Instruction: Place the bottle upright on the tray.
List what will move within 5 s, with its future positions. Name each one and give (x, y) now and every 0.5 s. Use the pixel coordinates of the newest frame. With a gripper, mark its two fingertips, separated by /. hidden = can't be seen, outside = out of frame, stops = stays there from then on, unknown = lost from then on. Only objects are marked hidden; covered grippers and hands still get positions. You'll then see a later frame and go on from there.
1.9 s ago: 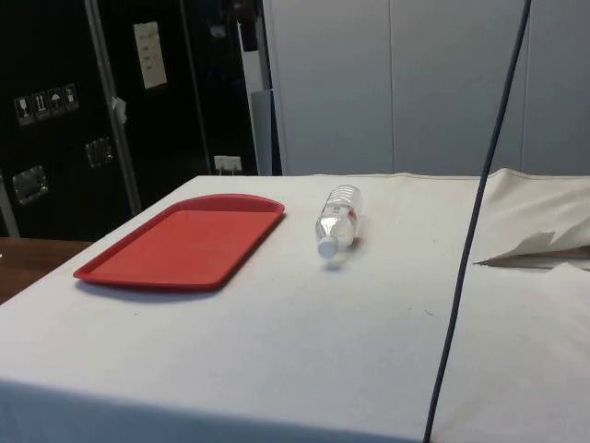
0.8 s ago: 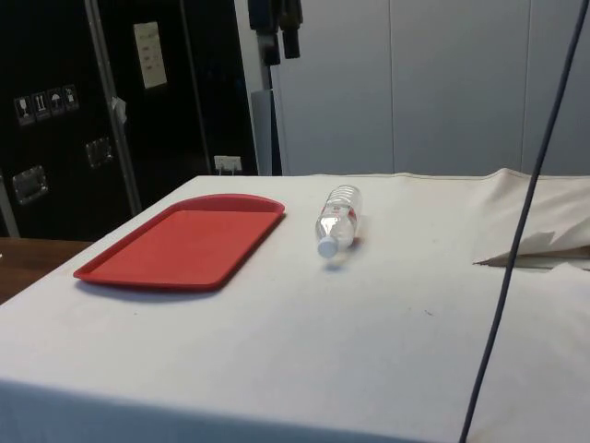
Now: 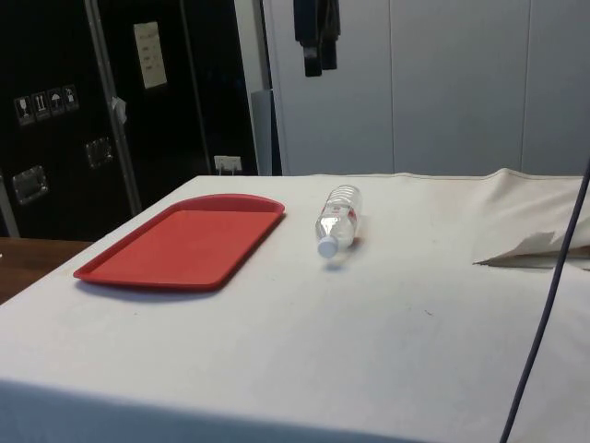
black two-finger gripper: (313, 75)/(329, 67) (323, 91)/(337, 83) (330, 103)/(341, 95) (333, 115)/(342, 105) (328, 120)/(339, 109) (324, 126)/(335, 114) (324, 141)/(337, 127) (330, 158)/(343, 142) (334, 179)/(346, 161) (335, 196)/(347, 177) (334, 199)/(346, 180)

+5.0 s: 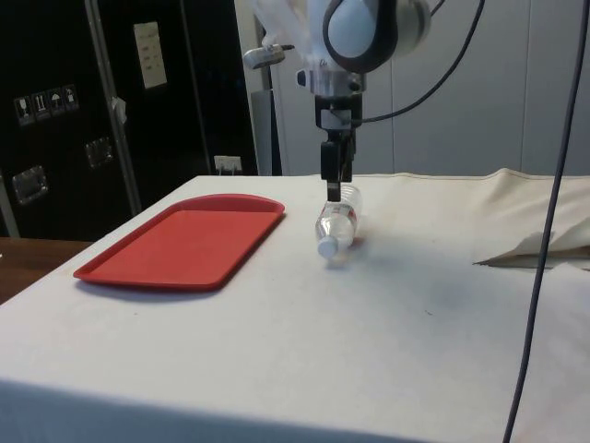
black two-finger gripper: (334, 199)/(346, 180) (334, 198)/(343, 179) (335, 197)/(341, 178) (337, 195)/(337, 176) (338, 193)/(334, 175) (340, 193)/(332, 174) (343, 193)/(331, 174) (346, 193)/(329, 175) (350, 194)/(328, 178) (353, 193)/(326, 178) (355, 193)/(323, 179)

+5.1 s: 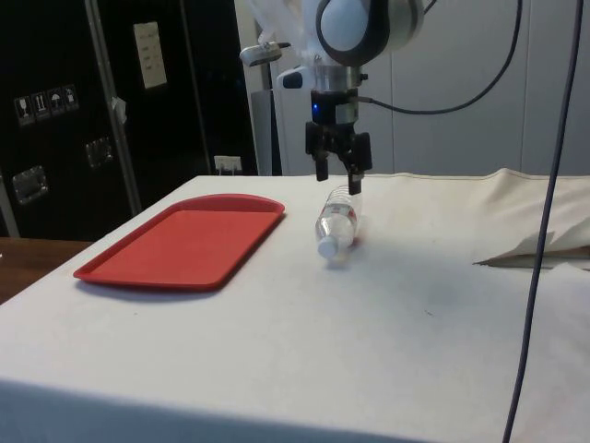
black two-finger gripper: (355, 193)/(323, 179) (357, 192)/(321, 180) (359, 191)/(318, 181) (362, 191)/(316, 183) (364, 191)/(315, 184) (364, 190)/(313, 185) (365, 189)/(312, 186) (365, 189)/(311, 187) stops

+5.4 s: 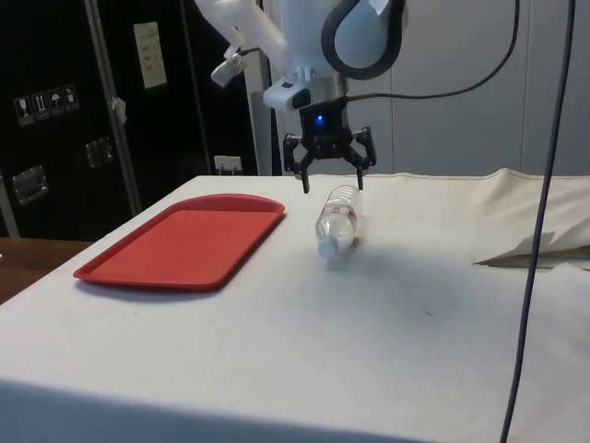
black two-finger gripper: (360, 188)/(307, 191) (360, 188)/(307, 191) (360, 188)/(306, 191) (360, 190)/(307, 192) (361, 193)/(309, 194) (363, 191)/(309, 190) (363, 193)/(310, 192) (363, 202)/(310, 200) (363, 209)/(311, 207) (365, 212)/(313, 210) (364, 217)/(312, 215)

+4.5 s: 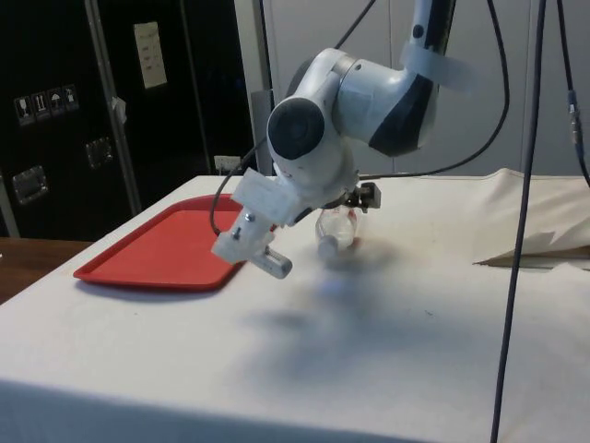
clear plastic water bottle: (338, 219) (338, 219) (338, 219) (338, 219) (337, 219) (332, 213) (327, 206) (322, 198) (315, 189) (308, 179) (304, 168)
black two-finger gripper: (365, 212)/(313, 210) (364, 217)/(312, 215) (365, 219)/(312, 217) (364, 225)/(311, 222) (354, 225)/(319, 223) (348, 218)/(317, 216) (343, 209)/(312, 207) (338, 199)/(307, 197) (331, 189)/(300, 187) (324, 178)/(294, 177) (319, 168)/(288, 167)

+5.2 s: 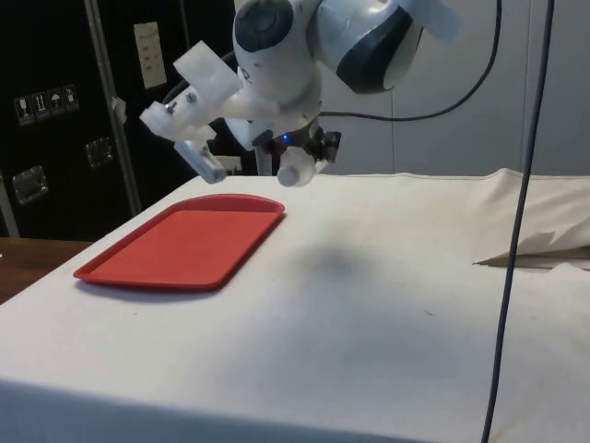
clear plastic water bottle: (302, 163) (299, 149) (299, 140) (298, 137) (292, 140) (287, 142) (277, 142) (263, 141) (250, 140) (238, 137) (228, 133)
black two-finger gripper: (317, 164)/(286, 163) (313, 151)/(281, 150) (313, 140)/(280, 139) (311, 138)/(279, 137) (304, 144)/(274, 141) (297, 150)/(269, 145) (285, 152)/(260, 145) (269, 150)/(247, 142) (254, 149)/(235, 140) (241, 146)/(224, 135) (229, 141)/(214, 130)

